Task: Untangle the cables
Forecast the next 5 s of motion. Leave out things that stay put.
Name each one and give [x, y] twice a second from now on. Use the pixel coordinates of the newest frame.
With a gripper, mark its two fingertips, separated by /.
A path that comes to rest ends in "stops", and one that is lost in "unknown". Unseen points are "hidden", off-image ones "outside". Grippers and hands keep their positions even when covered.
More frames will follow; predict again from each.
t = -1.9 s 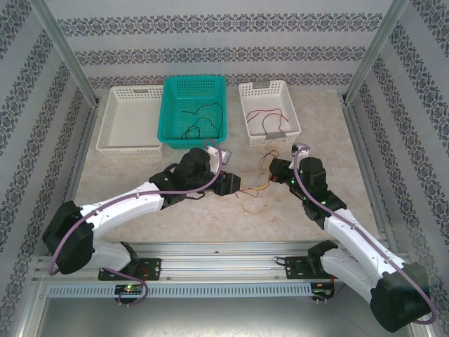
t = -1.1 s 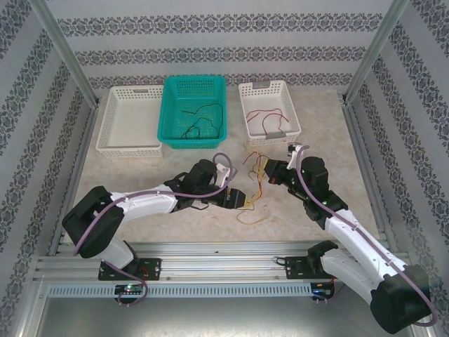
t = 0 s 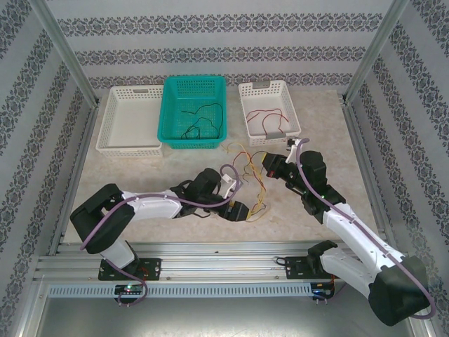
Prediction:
black cable: [255, 176] [256, 177] [256, 176] [253, 174] [252, 176] [241, 172] [240, 170] [239, 169] [238, 167] stops
red cable: [254, 179] [255, 180] [255, 179] [252, 180] [254, 181] [246, 174] [244, 173] [243, 171] [242, 169] stops
yellow cables: [253, 187] [254, 189] [252, 188] [250, 186] [251, 185] [245, 183] [241, 183] [240, 182] [238, 180] [237, 181] [238, 188]
robot's left gripper: [240, 211]/[250, 215] [247, 212]/[255, 217] [240, 207]/[252, 218] [246, 205]/[254, 213] [241, 213]/[241, 213] [238, 211]/[239, 212] [235, 205]/[237, 208] [236, 205]/[239, 208] [238, 205]/[240, 208] [230, 195]/[241, 204] [232, 184]/[244, 191]
robot's right gripper: [263, 155]/[263, 155] [261, 156]/[261, 156] [260, 153]/[260, 153] [258, 154]/[258, 154] [264, 153]/[264, 153] [257, 171]/[267, 175] [261, 182]/[272, 186] [256, 180]/[265, 186] [258, 174]/[262, 178] [256, 162]/[256, 162] [248, 160]/[248, 160]

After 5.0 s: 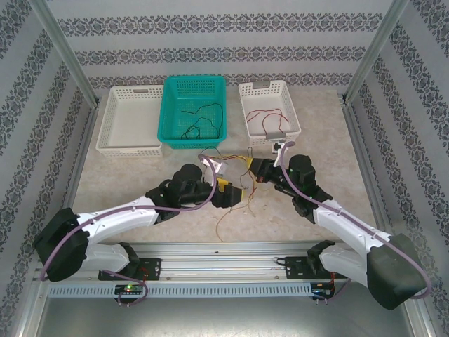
black cable: [236, 166] [239, 179] [236, 179] [237, 182] [236, 186] [230, 189] [246, 176] [287, 169] [276, 160] [224, 125] [213, 92]
red cable: [239, 171] [242, 179] [244, 180] [244, 183] [239, 187] [227, 191] [215, 183] [188, 201] [184, 180] [173, 180] [173, 179]
yellow cables: [238, 188] [241, 192] [247, 191] [250, 192] [245, 198] [234, 207] [226, 199] [206, 215] [194, 199] [184, 196] [183, 195]
robot's left gripper: [232, 184]/[244, 191] [221, 167]/[232, 168] [223, 176]/[232, 174] [216, 180]/[228, 176] [215, 177]/[226, 171] [220, 174]/[221, 174] [196, 170]/[196, 170] [170, 182]/[170, 182] [170, 155]/[170, 155] [164, 157]/[164, 157] [163, 156]/[163, 156]
robot's right gripper: [248, 160]/[248, 160] [243, 164]/[243, 164] [244, 164]/[244, 164] [242, 162]/[242, 162] [237, 169]/[237, 169] [234, 175]/[234, 175] [277, 154]/[277, 154] [298, 147]/[298, 147] [280, 126]/[280, 126] [230, 78]/[230, 78] [199, 38]/[199, 38]

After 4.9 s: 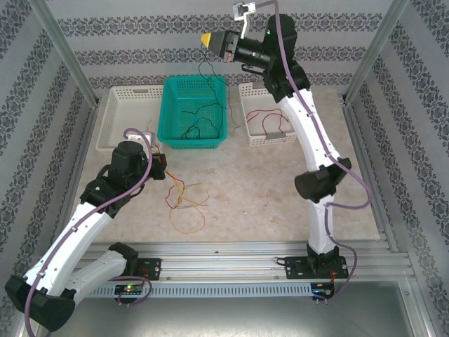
black cable: [216, 90] [201, 102] [200, 119] [195, 124] stops
red cable: [173, 179] [173, 179] [174, 179] [175, 180] [182, 180] [204, 178] [205, 178] [207, 176] [213, 170] [220, 164] [218, 164]
yellow cables: [183, 195] [184, 195] [184, 196] [185, 196] [191, 197] [213, 192] [213, 193] [213, 193] [216, 188] stops
robot's left gripper: [163, 156]/[163, 156] [165, 157]/[165, 157] [165, 157]/[166, 157] [167, 158]/[167, 158] [172, 159]/[173, 159] [194, 157]/[194, 157] [196, 155]/[196, 155] [197, 156]/[197, 156] [193, 157]/[210, 153] [205, 170]/[217, 168] [219, 175]/[226, 176]
robot's right gripper: [203, 39]/[203, 39] [194, 54]/[194, 54] [188, 88]/[188, 88] [190, 98]/[197, 100] [200, 104]/[208, 104] [212, 177]/[218, 172] [209, 175]/[209, 175] [211, 177]/[211, 177] [226, 165]/[226, 165] [228, 161]/[228, 161] [224, 164]/[224, 164]

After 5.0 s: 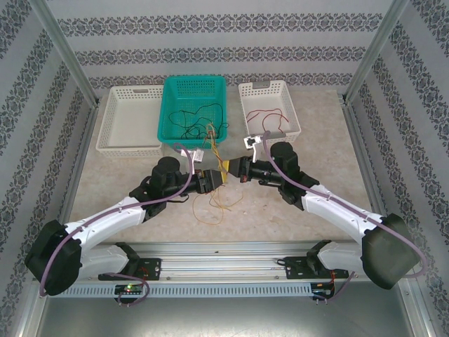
red cable: [218, 164] [220, 168] [207, 176] [199, 180] [205, 177] [207, 176] [210, 176] [213, 177] [213, 180] stops
yellow cables: [216, 186] [216, 186] [201, 190] [195, 194] [203, 190] [206, 189] [207, 187] [210, 187] stops
robot's left gripper: [219, 175]/[226, 176] [221, 173]/[221, 173] [205, 175]/[205, 175] [197, 179]/[197, 179] [205, 174]/[205, 174] [209, 173]/[209, 173] [209, 171]/[209, 171] [211, 173]/[211, 173] [209, 174]/[209, 174] [212, 173]/[212, 173] [215, 170]/[215, 170]
robot's right gripper: [224, 164]/[224, 164] [222, 165]/[222, 165] [264, 142]/[264, 142] [258, 149]/[259, 149] [214, 177]/[219, 174] [210, 173]/[213, 172] [211, 170]/[211, 170] [225, 163]/[225, 163] [265, 150]/[265, 150] [225, 177]/[229, 175] [217, 175]/[221, 173]

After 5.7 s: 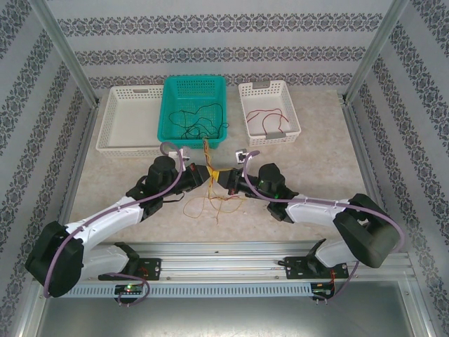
red cable: [215, 180] [215, 182] [215, 182] [214, 178] [213, 174] [213, 171] [214, 170] [217, 166] [236, 162] [267, 156] [288, 144]
yellow cables: [211, 189] [213, 190] [214, 192] [214, 191] [213, 191] [212, 191] [212, 193] [215, 193] [217, 193] [207, 189] [187, 183]
robot's left gripper: [212, 171]/[212, 171] [215, 175]/[215, 175] [213, 179]/[213, 179] [213, 178]/[213, 178] [216, 169]/[216, 169] [216, 164]/[216, 164] [217, 163]/[217, 163] [216, 164]/[216, 164] [205, 171]/[205, 171] [191, 171]/[191, 171] [179, 169]/[179, 169]
robot's right gripper: [214, 173]/[214, 173] [229, 166]/[229, 166] [250, 158]/[250, 158] [223, 173]/[227, 173] [213, 182]/[216, 180] [204, 193]/[207, 190] [202, 192]/[205, 188] [207, 181]/[208, 180] [254, 166]/[254, 166] [309, 158]/[309, 158] [318, 147]/[318, 147]

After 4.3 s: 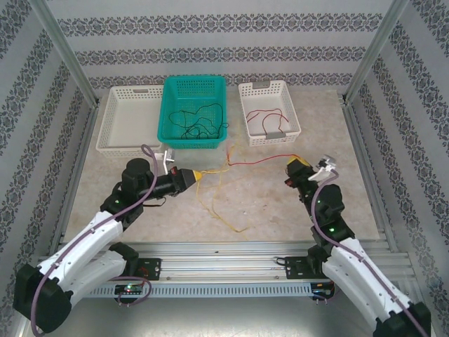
red cable: [258, 161] [279, 149] [273, 123] [260, 104] [259, 102] [261, 105] [262, 106] [265, 105] [267, 104] [270, 104] [272, 104]
yellow cables: [215, 191] [195, 185] [189, 186] [192, 188] [194, 189] stops
robot's left gripper: [200, 175]/[200, 175] [178, 168]/[178, 168] [180, 169]/[180, 169] [185, 172]/[185, 172] [190, 171]/[190, 171] [193, 172]/[193, 172] [194, 174]/[194, 174] stops
robot's right gripper: [293, 156]/[293, 156] [330, 156]/[331, 156] [295, 125]/[295, 125] [279, 95]/[279, 95] [274, 100]/[274, 100] [284, 104]/[284, 104] [284, 116]/[284, 116] [282, 108]/[282, 108] [284, 115]/[284, 115] [286, 95]/[286, 95] [292, 101]/[292, 101]

